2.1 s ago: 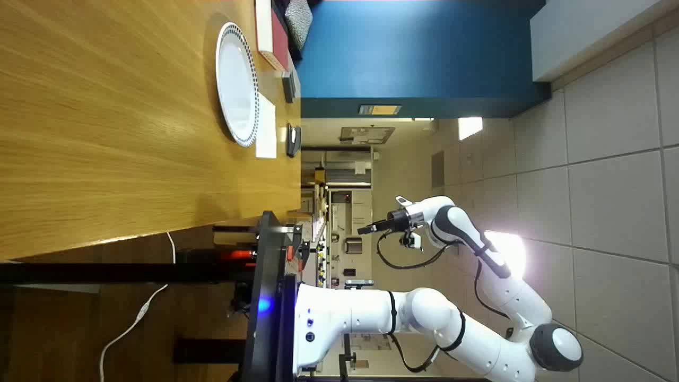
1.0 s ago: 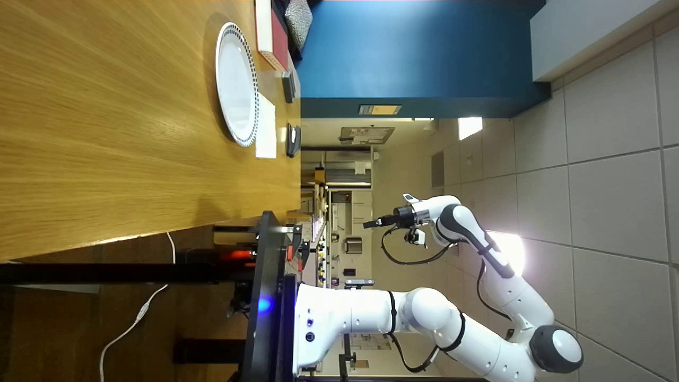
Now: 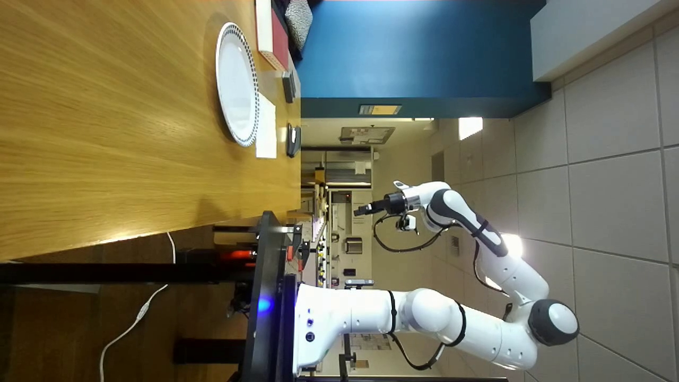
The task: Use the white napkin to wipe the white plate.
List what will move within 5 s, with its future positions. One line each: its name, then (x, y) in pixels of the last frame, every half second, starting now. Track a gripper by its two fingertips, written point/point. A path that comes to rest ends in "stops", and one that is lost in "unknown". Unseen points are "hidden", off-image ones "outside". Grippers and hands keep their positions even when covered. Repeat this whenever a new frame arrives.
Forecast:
gripper: (355, 213)/(359, 211) (353, 192)/(356, 187) (347, 173)/(349, 165) (339, 159)/(340, 150) (328, 146)/(329, 136) (310, 140)/(309, 130) (299, 133)/(296, 122) (292, 135)/(288, 124) (286, 139)/(281, 128) (277, 139)/(271, 128) (273, 137)/(267, 126)

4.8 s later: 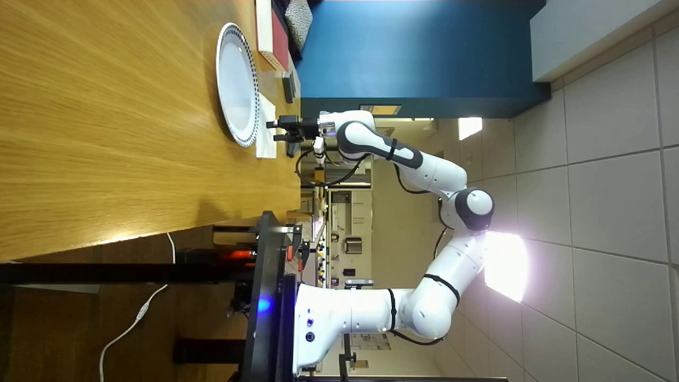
white napkin: (265, 125) (268, 126) (271, 125) (272, 127) (288, 128) (306, 129) (320, 127) (320, 127) (315, 125) (302, 112) (288, 99)
gripper: (274, 137)/(268, 126) (273, 135)/(269, 126) (273, 130)/(272, 129) (274, 131)/(274, 131) (295, 133)/(294, 133) (319, 130)/(319, 130) (333, 126)/(333, 126) (333, 125)/(333, 125) (330, 123)/(330, 123) (323, 108)/(323, 108) (315, 93)/(315, 93)

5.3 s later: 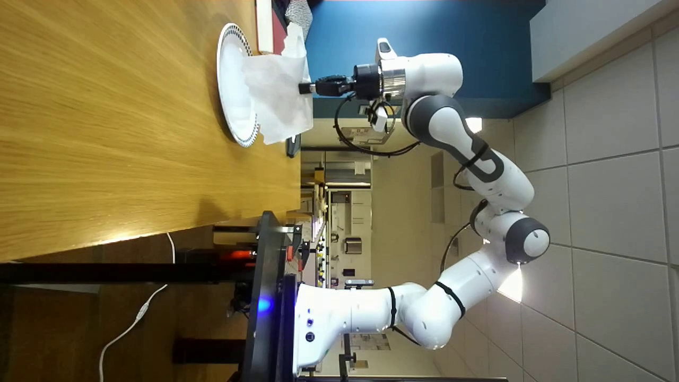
white napkin: (279, 90) (266, 78) (253, 65) (251, 67) (248, 65) (245, 68) (241, 74) (236, 77) (232, 80) (241, 83) (248, 83)
white plate with patterned rim: (238, 84) (238, 84) (238, 84) (238, 84) (238, 84) (238, 84) (238, 85) (236, 91) (235, 97) (244, 99) (251, 101)
gripper: (298, 87)/(298, 87) (276, 66)/(276, 66) (269, 62)/(269, 62) (265, 67)/(265, 67) (261, 65)/(261, 64) (250, 70)/(250, 70) (245, 72)/(245, 72) (235, 71)/(234, 71) (232, 81)/(232, 81) (248, 87)/(248, 87) (254, 85)/(253, 85)

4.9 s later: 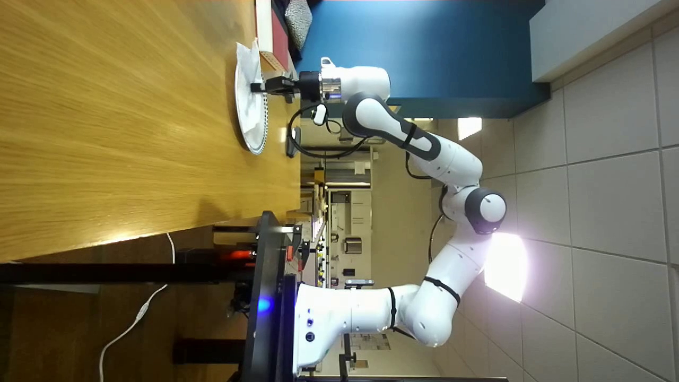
white napkin: (249, 85) (244, 87) (246, 105) (253, 111) (253, 104) (248, 99) (248, 102) (253, 119) (259, 124) (262, 109) (261, 100)
gripper: (253, 87)/(252, 87) (257, 82)/(257, 82) (253, 109)/(253, 109) (259, 115)/(259, 115) (260, 106)/(260, 106) (250, 98)/(250, 98) (252, 98)/(252, 98) (259, 124)/(259, 124) (267, 131)/(267, 131) (273, 109)/(273, 109) (267, 98)/(267, 98)

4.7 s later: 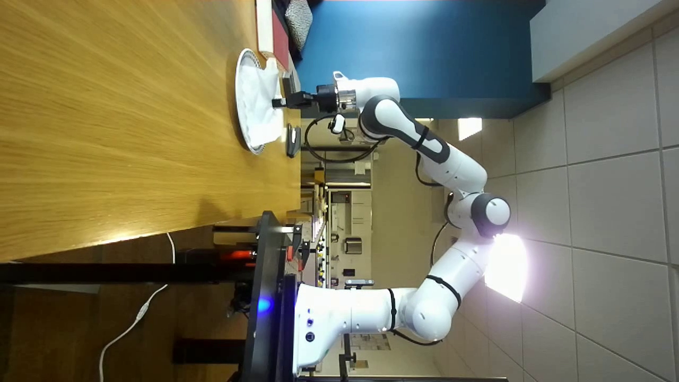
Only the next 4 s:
white napkin: (262, 103) (260, 98) (276, 103) (293, 108) (295, 122) (280, 125) (272, 124) stops
gripper: (273, 103)/(273, 103) (269, 96)/(269, 96) (295, 90)/(295, 90) (307, 109)/(307, 108) (307, 126)/(307, 126) (307, 132)/(306, 128) (323, 135)/(321, 127) (343, 145)/(345, 137) (357, 161)/(365, 156)

